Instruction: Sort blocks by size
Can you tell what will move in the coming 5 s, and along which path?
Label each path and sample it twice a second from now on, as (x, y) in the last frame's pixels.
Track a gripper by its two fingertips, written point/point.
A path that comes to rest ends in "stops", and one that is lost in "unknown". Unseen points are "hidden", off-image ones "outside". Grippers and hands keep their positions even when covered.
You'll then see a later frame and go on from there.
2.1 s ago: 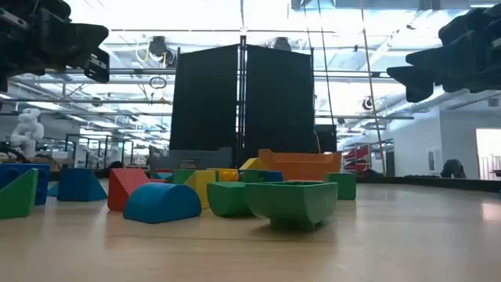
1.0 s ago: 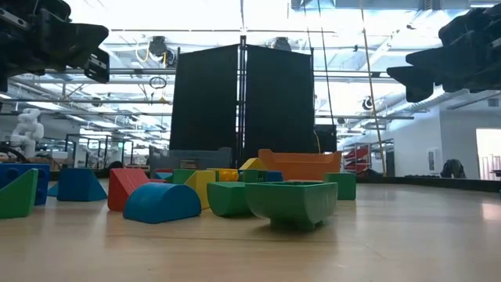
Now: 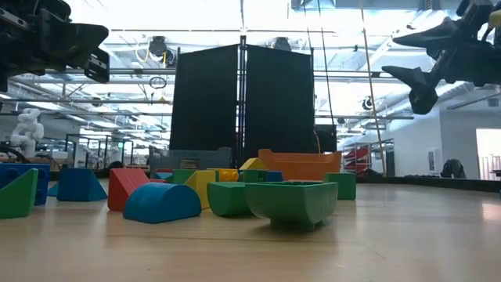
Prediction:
green cube block: (341, 186) (341, 186) (341, 186) (341, 186) (341, 186) (341, 186) (341, 186) (329, 160) (315, 128) (315, 125) (308, 154)
robot's left gripper: (101, 33)/(101, 33) outside outside outside outside outside outside outside (130, 18)/(126, 7) (134, 34)/(132, 26) (134, 46)/(134, 38)
robot's right gripper: (396, 41)/(386, 68) outside/(396, 20) outside/(332, 12) (312, 6)/(308, 32) (339, 97)/(338, 108) (338, 123)/(363, 131) (312, 166)/(352, 175) (324, 205)/(356, 208) (296, 135)/(309, 139) (310, 130)/(317, 130) (288, 134)/(306, 141)

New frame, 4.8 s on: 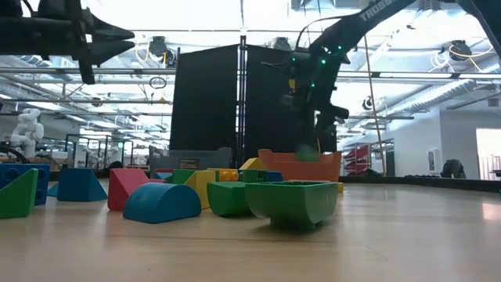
small red block: (164, 176) (164, 176) (164, 176) (164, 176) hidden (174, 171) (243, 140) hidden hidden hidden hidden
robot's left gripper: (134, 44)/(134, 36) (134, 50)/(135, 42) (135, 52)/(135, 44) (136, 52)/(136, 44) (136, 55)/(136, 47) (136, 56)/(136, 48) (136, 56)/(136, 48) (136, 57)/(136, 49) (136, 58)/(136, 50) (136, 61)/(136, 53) (136, 65)/(137, 57)
robot's right gripper: (301, 139)/(317, 142) (218, 85)/(230, 104) (167, 115)/(177, 123) (152, 156)/(161, 158) (157, 174)/(163, 173) (167, 178)/(168, 177) (221, 113)/(222, 113) (294, 151)/(295, 151) (277, 131)/(283, 135) (184, 38)/(177, 49) (104, 33)/(100, 43)

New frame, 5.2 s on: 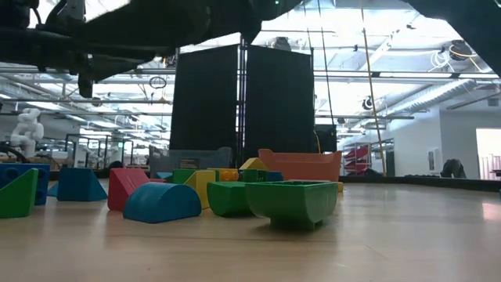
large blue studded brick: (22, 184) (22, 184) (21, 184) (19, 184) (25, 183) (64, 171) (126, 143) (189, 114) hidden hidden hidden
red triangular block: (129, 190) (129, 190) (129, 190) (129, 190) (126, 191) (123, 193) (120, 191) stops
blue triangular block: (80, 186) (80, 186) (80, 186) (80, 186) (83, 186) (95, 186) (97, 185) stops
robot's left gripper: (136, 65)/(137, 58) (136, 71)/(136, 64) (135, 72)/(135, 65) (135, 74)/(135, 67) (134, 79)/(134, 72) (134, 79)/(134, 72) (135, 71)/(135, 64) (133, 79)/(135, 72) (116, 106)/(121, 101) (114, 111)/(119, 105) (116, 112)/(121, 106)
robot's right gripper: (57, 34)/(58, 44) (14, 107)/(21, 106) outside/(1, 135) (7, 165)/(17, 151) outside (43, 171)/(46, 166) (155, 138)/(159, 137) (181, 122)/(185, 122) (197, 137)/(208, 137) (184, 108)/(195, 114) (156, 138)/(178, 137)

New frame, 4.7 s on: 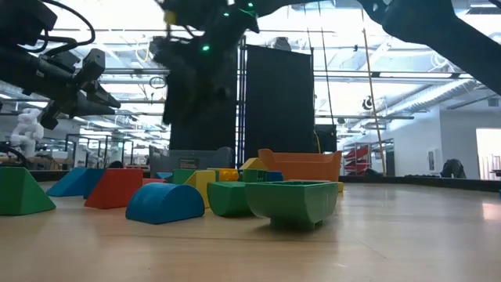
light blue block: (167, 179) (167, 179) (173, 180) hidden hidden hidden (202, 144) (201, 133) hidden hidden hidden
robot's right gripper: (163, 126)/(180, 128) (151, 149)/(176, 149) (155, 184)/(181, 180) (173, 155)/(195, 155) (168, 166)/(198, 165) (169, 195)/(196, 189) (180, 183)/(189, 181) (190, 113)/(198, 115) (192, 122)/(209, 127) (220, 130)/(227, 140) (228, 135)/(223, 141)

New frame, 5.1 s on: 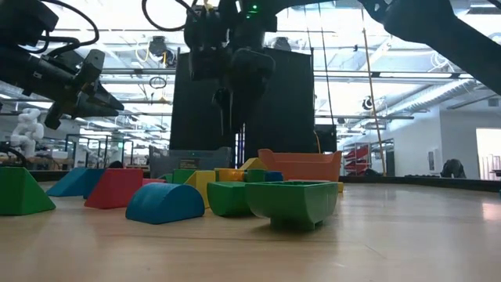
yellow triangular block: (254, 168) (254, 168) (254, 168) (254, 168) (254, 168) (254, 168) (252, 163) (244, 134) (219, 135) hidden hidden
robot's right gripper: (229, 135)/(224, 142) (260, 127)/(253, 139) (290, 51)/(292, 65) (262, 98)/(260, 109) (244, 156)/(239, 157) (245, 177)/(241, 175) (242, 175)/(241, 175) (232, 144)/(233, 146) (193, 112)/(200, 115) (195, 136)/(211, 138) (196, 133)/(206, 141)

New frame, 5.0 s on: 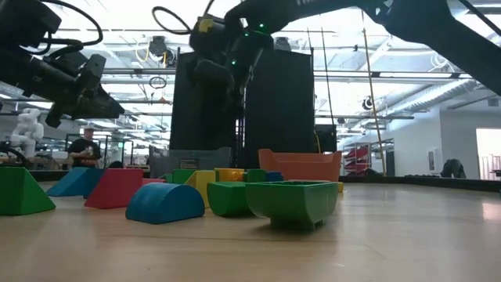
dark blue block: (272, 179) (272, 179) (275, 179) (277, 179) (277, 179) (277, 179) (277, 179) (277, 179) (277, 179) (299, 180) (320, 180)
robot's right gripper: (196, 133)/(206, 141) (199, 180)/(212, 178) (211, 196)/(222, 193) (185, 138)/(190, 139) (207, 118)/(213, 120) (200, 133)/(214, 137) (181, 96)/(189, 113) (215, 159)/(229, 160) (235, 185)/(248, 179) (225, 178)/(227, 178) (210, 146)/(210, 146)

